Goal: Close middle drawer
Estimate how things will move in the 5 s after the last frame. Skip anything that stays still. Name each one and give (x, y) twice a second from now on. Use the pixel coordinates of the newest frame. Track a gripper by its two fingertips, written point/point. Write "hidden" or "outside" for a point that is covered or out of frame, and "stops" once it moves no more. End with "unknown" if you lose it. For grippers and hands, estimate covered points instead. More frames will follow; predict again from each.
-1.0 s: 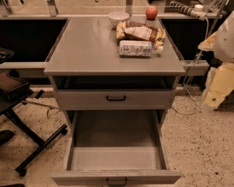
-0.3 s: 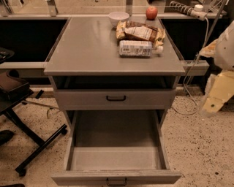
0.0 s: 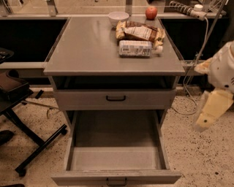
robot gripper: (195, 69)/(198, 129) (181, 98)/(182, 157) (170, 121)/(167, 181) (158, 131)/(157, 186) (157, 135)/(156, 186) (153, 151)/(152, 186) (151, 164)/(149, 186) (147, 170)/(145, 186) (147, 174)/(144, 186) (148, 179)/(144, 186) (146, 181)/(141, 186)

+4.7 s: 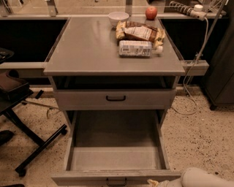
gray drawer with black handle: (116, 148) (116, 148) (116, 148) (116, 143) (116, 140) (116, 131) (116, 130) (116, 129) (116, 124) (116, 120) (116, 117)
robot gripper: (148, 181)/(143, 186) (144, 181)/(139, 186) (141, 181)/(135, 186) (134, 175)/(127, 186) (126, 170)/(118, 186) (122, 165)/(112, 186) (125, 161)/(115, 186) (129, 155)/(118, 184) (129, 146)/(119, 177) (129, 139)/(118, 170) (125, 135)/(115, 167)

